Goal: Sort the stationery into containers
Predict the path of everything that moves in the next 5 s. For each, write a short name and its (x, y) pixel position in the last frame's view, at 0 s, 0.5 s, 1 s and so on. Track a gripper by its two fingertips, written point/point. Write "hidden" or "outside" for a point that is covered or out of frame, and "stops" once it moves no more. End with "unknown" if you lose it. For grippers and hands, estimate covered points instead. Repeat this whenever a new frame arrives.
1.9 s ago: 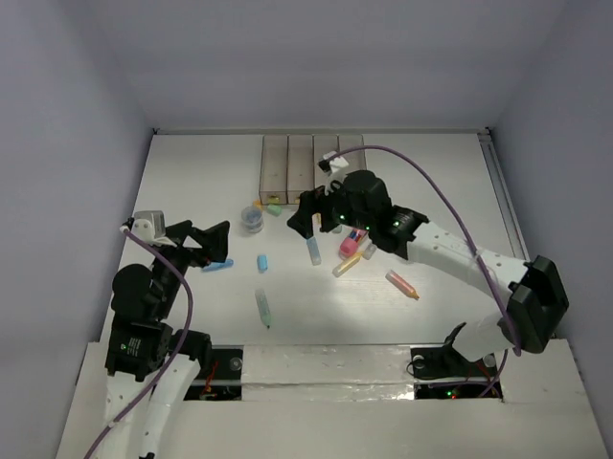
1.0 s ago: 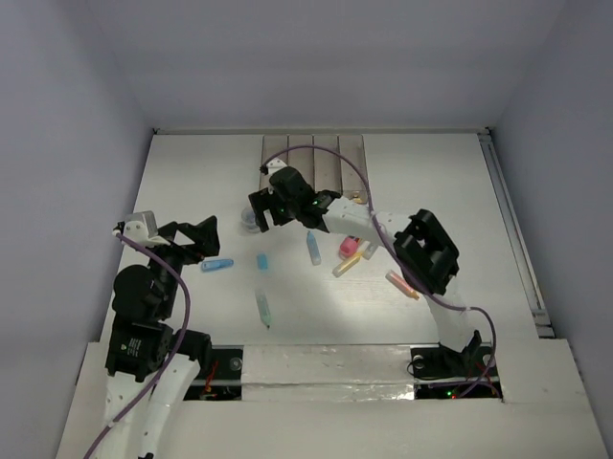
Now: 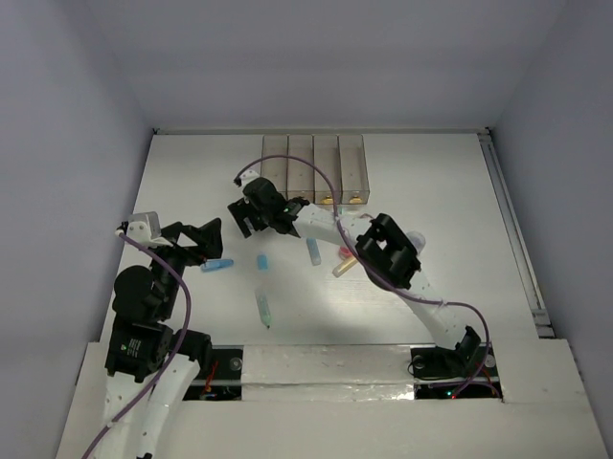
small clear round jar: (252, 220) hidden hidden hidden hidden (352, 156) stops
small clear round jar: (412, 246) (412, 246) (412, 246) (412, 246) (412, 246) (412, 246) (412, 246) (412, 246) (412, 246) (410, 244) (394, 197)
left gripper: (219, 218)/(181, 222) (221, 219)/(183, 222) (222, 219)/(184, 222) (223, 219)/(185, 221) (224, 219)/(186, 221) (225, 219)/(186, 221) (225, 222)/(187, 222) (230, 228)/(192, 225) stops
right gripper: (245, 237)/(260, 229) (245, 237)/(258, 230) (278, 206)/(291, 202) (311, 176)/(325, 174) (339, 150)/(354, 151) (340, 149)/(358, 149) (368, 182)/(384, 186) (391, 226)/(410, 234) (393, 234)/(414, 242) (395, 235)/(415, 243) (385, 194)/(402, 201)

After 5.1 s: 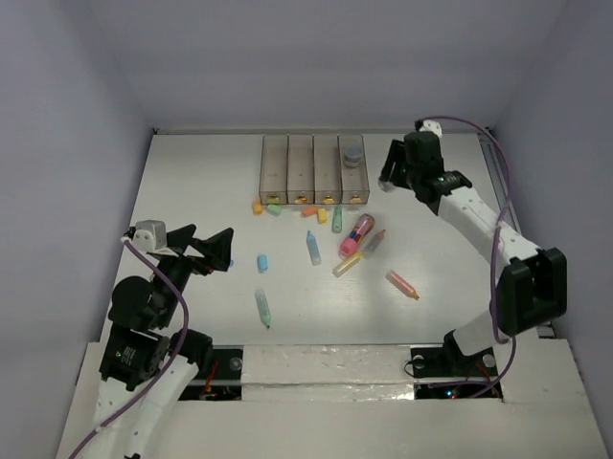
small clear round jar: (389, 180) (368, 174) (353, 172) (354, 181) (354, 182) (354, 182) (354, 182) hidden hidden (354, 182) hidden
pink capped tube: (356, 235) (356, 235) (356, 235) (356, 235) (356, 235) (356, 235) (357, 234) (347, 196) (335, 173) (329, 164) (329, 171)
right gripper: (381, 179)/(397, 186) (361, 173)/(377, 177) (345, 172)/(361, 174) (341, 181)/(359, 183) (344, 207)/(363, 211) (348, 235)/(367, 241) (349, 233)/(365, 240) (339, 196)/(354, 204) (327, 176)/(342, 180) (319, 172)/(333, 175) (316, 186)/(328, 192)

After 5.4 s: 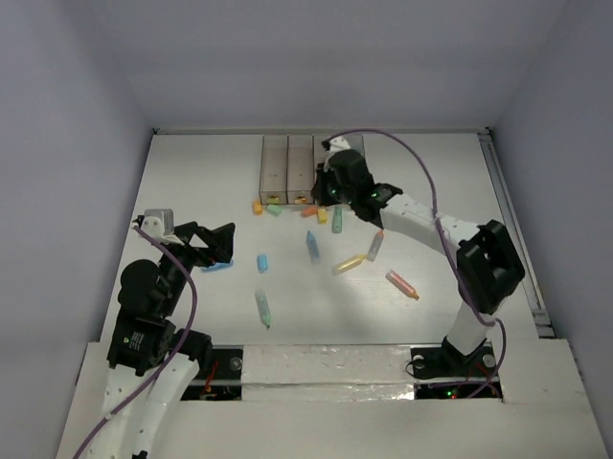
blue correction tape: (217, 265) (217, 265) (217, 265) (216, 265) (224, 238) (282, 172) (298, 164) (297, 185) stops
left gripper: (234, 224)/(195, 222) (216, 221)/(177, 226) (200, 220)/(160, 231) (190, 220)/(150, 235) (193, 220)/(153, 234) (196, 221)/(156, 233) (211, 219)/(172, 226) (227, 222)/(189, 222) (232, 224)/(193, 222) stops
right gripper: (313, 197)/(325, 205) (271, 248)/(283, 255) (233, 282)/(248, 288) (216, 275)/(232, 278) (225, 243)/(240, 253) (280, 184)/(291, 190) (294, 177)/(304, 181) (303, 190)/(318, 193) (332, 223)/(346, 227) (330, 230)/(343, 233) (329, 230)/(339, 232)

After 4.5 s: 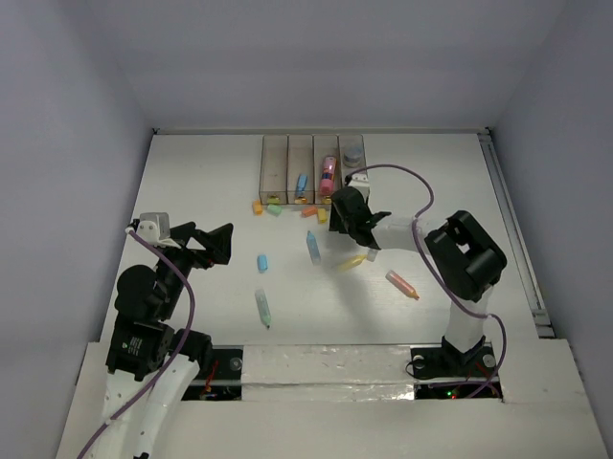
blue highlighter: (313, 248) (313, 248) (313, 248) (313, 248) (313, 248) (313, 248) (313, 248) (315, 248) (297, 209) (258, 209) (245, 212)
left gripper: (232, 224)/(193, 222) (232, 224)/(193, 222) (232, 224)/(193, 222) (232, 224)/(193, 222) (232, 224)/(193, 222) (233, 224)/(195, 222) (234, 224)/(197, 222) (235, 224)/(198, 222) (250, 229)/(219, 223) (256, 229)/(228, 223) (255, 229)/(226, 221)
right gripper: (329, 230)/(343, 233) (329, 230)/(339, 232) (331, 232)/(341, 234) (311, 213)/(320, 215) (295, 193)/(307, 193) (298, 208)/(312, 208) (305, 240)/(320, 239) (309, 249)/(320, 248) (291, 202)/(302, 212) (250, 203)/(264, 218) (238, 206)/(252, 221)

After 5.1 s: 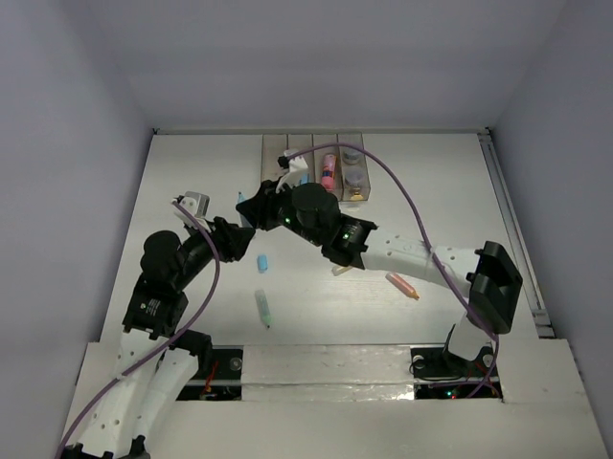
blue highlighter: (244, 212) (238, 217) (238, 218) (219, 216) (217, 216) (217, 217) (221, 217) (241, 220) stops
blue highlighter cap: (262, 263) (262, 263) (262, 263) (262, 263) (262, 263) (262, 265) (270, 255) (287, 184) (255, 186) (243, 184) (237, 188)
left gripper: (255, 229)/(225, 220) (247, 228)/(231, 223) (250, 229)/(233, 226) (234, 225)/(215, 225) (230, 225)/(211, 225) (231, 226)/(212, 226) (235, 227)/(216, 227) (254, 231)/(236, 228) stops
right gripper: (237, 207)/(251, 222) (229, 210)/(243, 226) (250, 208)/(268, 233) (275, 239)/(288, 252) (257, 262)/(271, 259) (256, 269)/(267, 266) (265, 257)/(274, 258) (282, 173)/(291, 194) (250, 175)/(262, 194) (237, 173)/(250, 191) (231, 178)/(244, 196)

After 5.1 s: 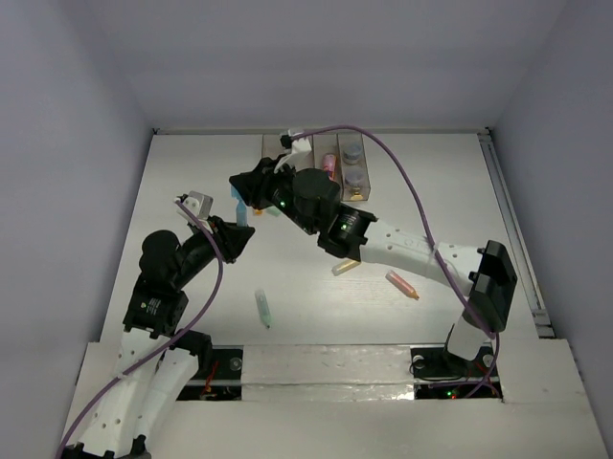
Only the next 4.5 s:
blue highlighter: (241, 217) (241, 217) (241, 219) (242, 221) (244, 226) (246, 239) (247, 250) (248, 258) (249, 253) (248, 239)
blue highlighter cap: (236, 189) (239, 193) (240, 199) (241, 205) (243, 210) (245, 224) (248, 236) (251, 244) (252, 239) (252, 226)
left gripper: (255, 229)/(238, 225) (255, 229)/(238, 225) (255, 231)/(238, 228) (256, 235)/(238, 231) (257, 240)/(240, 236) (257, 253)/(241, 248) (257, 265)/(242, 258) (257, 273)/(243, 265) (258, 268)/(243, 260) (258, 253)/(242, 248)
right gripper: (230, 179)/(242, 197) (233, 181)/(245, 200) (234, 189)/(247, 207) (236, 196)/(249, 213) (238, 202)/(251, 219) (240, 216)/(254, 231) (243, 228)/(256, 242) (246, 237)/(259, 250) (247, 232)/(260, 245) (247, 218)/(261, 230)

